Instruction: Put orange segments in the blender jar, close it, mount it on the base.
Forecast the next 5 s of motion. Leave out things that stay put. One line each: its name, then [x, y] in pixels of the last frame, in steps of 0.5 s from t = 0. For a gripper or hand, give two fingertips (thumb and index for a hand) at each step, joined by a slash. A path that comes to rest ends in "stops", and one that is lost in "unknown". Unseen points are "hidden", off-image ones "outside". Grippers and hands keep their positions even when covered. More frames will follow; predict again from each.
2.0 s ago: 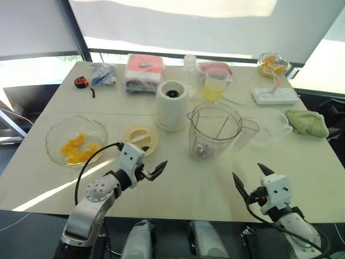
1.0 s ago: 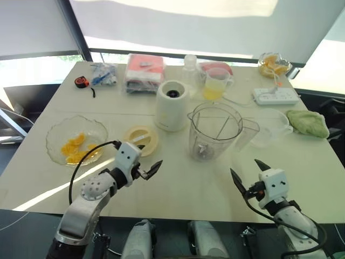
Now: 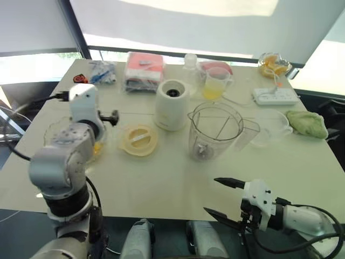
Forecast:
orange segment: hidden [78, 138] [77, 138] [77, 139] [75, 139] [66, 115] [132, 76] [210, 92] [218, 115] [209, 133] [203, 140]
left gripper: [97, 112]/[116, 111] [50, 131]/[75, 132] [59, 136]/[82, 136] [67, 140]/[87, 140] [72, 140]/[78, 142] [63, 115]/[68, 118] [134, 75]/[136, 79] [210, 91]/[211, 96] [221, 81]/[227, 91] [218, 45]/[231, 65] [174, 82]/[185, 104]
right gripper: [203, 207]/[213, 179] [207, 207]/[216, 180] [205, 207]/[216, 180] [203, 205]/[216, 179] [203, 199]/[217, 174] [203, 195]/[216, 170] [221, 180]/[240, 164] [241, 173]/[268, 167] [257, 163]/[288, 162] [273, 152]/[306, 154] [289, 145]/[321, 153]

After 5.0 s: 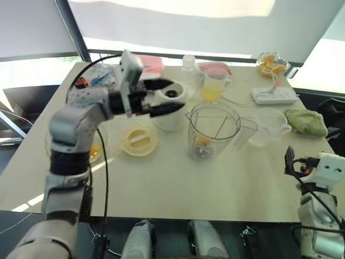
orange segment: [203, 140] [201, 140] [199, 140] [198, 139] stops
clear plastic measuring cup: [267, 126] [264, 125] [262, 124] [261, 123] [259, 123] [257, 121] [253, 119] [255, 121] [256, 122] [257, 121] [259, 117]
cream blender lid: [139, 141] [136, 142] [135, 142] [134, 143] [133, 143] stops
clear blender jar: [213, 132] [211, 132] [209, 131] [208, 131] stops
left gripper: [174, 82]/[185, 104] [157, 111]/[169, 133] [156, 111]/[167, 132] [155, 114]/[166, 136] [154, 116]/[165, 138] [153, 118]/[165, 140] [153, 120]/[165, 142] [154, 121]/[165, 143] [155, 122]/[166, 144] [153, 121]/[165, 144] [149, 115]/[161, 138]
right gripper: [289, 145]/[321, 153] [277, 135]/[308, 140] [270, 134]/[300, 137] [269, 132]/[298, 134] [267, 130]/[295, 132] [265, 129]/[292, 131] [260, 129]/[287, 130] [268, 127]/[294, 129] [267, 124]/[289, 126] [275, 120]/[282, 120] [278, 113]/[284, 113]
human hand: outside [343, 133]/[339, 131] [332, 114]/[326, 114] outside outside outside outside outside outside outside outside

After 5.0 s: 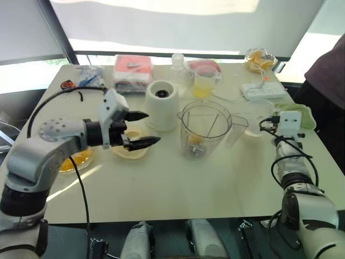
clear plastic measuring cup: [259, 117] [271, 62] [249, 67] [240, 80] [237, 85] [237, 85] [265, 69] [296, 82] [299, 120] [294, 132] [289, 136]
left gripper: [149, 115]/[161, 138] [152, 110]/[163, 133] [154, 111]/[165, 132] [155, 109]/[166, 131] [158, 108]/[169, 131] [159, 109]/[170, 131] [160, 109]/[171, 131] [157, 113]/[169, 135] [153, 120]/[165, 142] [154, 125]/[166, 146] [155, 126]/[167, 148]
right gripper: [278, 113]/[284, 113] [297, 50]/[303, 50] [269, 50]/[275, 46] [260, 57]/[266, 53] [256, 59]/[261, 53] [254, 59]/[257, 53] [289, 61]/[294, 57] [316, 87]/[323, 86] [308, 125]/[315, 127] [297, 138]/[308, 140] [287, 148]/[313, 152]

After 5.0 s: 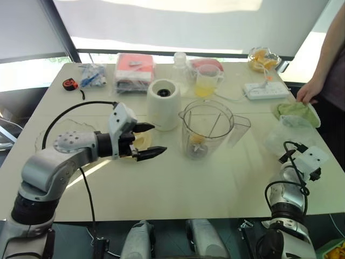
orange segment: [198, 139] [198, 139] [203, 140] [202, 140] [206, 140] [207, 140] [207, 140] [208, 140] [207, 140] [208, 141] [206, 144]
clear plastic measuring cup: [289, 136] [291, 137] [296, 140] [294, 139] [299, 142] stops
cream blender lid: [134, 142] [134, 142] [139, 141] [137, 141] [141, 140] [151, 105] [160, 71] [203, 84] [221, 108] [225, 117] [218, 126]
clear blender jar: [207, 130] [208, 130] [213, 132] [212, 131] [217, 132] [218, 133] [219, 133] [219, 133] [218, 133] [219, 134] [217, 136]
left gripper: [155, 126]/[167, 148] [153, 127]/[165, 148] [126, 115]/[136, 133] [134, 127]/[140, 142] [137, 131]/[143, 145] [148, 97]/[152, 110] [159, 62]/[162, 75] [202, 75]/[201, 87] [222, 99]/[219, 110] [226, 108]/[223, 119] [220, 116]/[217, 127]
right gripper: [287, 148]/[313, 152] [285, 158]/[313, 161] [255, 168]/[284, 168] [253, 183]/[277, 174] [231, 191]/[249, 169] [232, 189]/[250, 170] [233, 187]/[252, 170] [233, 160]/[256, 151] [231, 156]/[256, 151] [229, 159]/[255, 155] [231, 154]/[259, 152]
human hand: [307, 103]/[298, 102] [308, 103]/[298, 103] [314, 108]/[305, 107] [312, 107]/[302, 106] [318, 110]/[308, 110] [320, 111]/[310, 110] [322, 112]/[312, 111] [325, 113]/[313, 110] [335, 115]/[326, 114] [343, 123]/[338, 122] [342, 123]/[337, 121]

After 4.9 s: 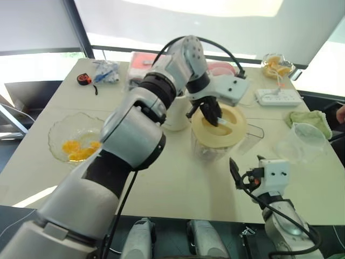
orange segment: [206, 144] [205, 146] [206, 148] [206, 149] [206, 151] [206, 152] [206, 149] [209, 145] [216, 84] [191, 59] [167, 69]
cream blender lid: [219, 125] [216, 127] [216, 129] [215, 131] [215, 131] [215, 131] [217, 130] [223, 127] [237, 43] [208, 7] [175, 19]
clear blender jar: [218, 135] [216, 137] [216, 139] [215, 141] [215, 142] [215, 142] [216, 140] [221, 137] [228, 71] [200, 45] [173, 56]
left gripper: [221, 115]/[217, 126] [218, 118]/[215, 128] [218, 121]/[214, 131] [216, 122]/[213, 132] [215, 122]/[213, 132] [216, 123]/[215, 133] [230, 56]/[236, 76] [179, 57]/[192, 76] [146, 99]/[162, 116] [126, 117]/[143, 133] [118, 118]/[136, 133]
right gripper: [230, 157]/[258, 155] [234, 144]/[262, 140] [241, 141]/[252, 139] [241, 142]/[247, 141] [240, 142]/[246, 141] [240, 143]/[247, 142] [244, 140]/[250, 139] [252, 137]/[258, 136] [259, 68]/[266, 67] [230, 39]/[236, 38] [200, 48]/[206, 46]
human hand: [342, 122]/[338, 120] [340, 125]/[335, 124] [344, 131]/[341, 129] [342, 132]/[337, 130] [340, 131]/[335, 130] [339, 130]/[334, 129] [341, 127]/[337, 125] [344, 125]/[341, 123] [343, 123]/[340, 121] stops

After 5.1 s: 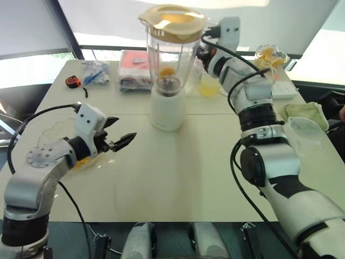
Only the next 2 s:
orange segment: [168, 72] [164, 79] stops
cream blender lid: [174, 23] [164, 35] [163, 37] [161, 41] [163, 37]
clear blender jar: [172, 58] [166, 67] [165, 68] [164, 71] [165, 68]
left gripper: [119, 118]/[137, 133] [122, 119]/[139, 133] [122, 117]/[140, 131] [124, 115]/[142, 127] [123, 113]/[141, 125]
right gripper: [199, 50]/[205, 49] [192, 56]/[198, 54] [191, 57]/[198, 56] [187, 60]/[208, 57] [182, 86]/[208, 80]

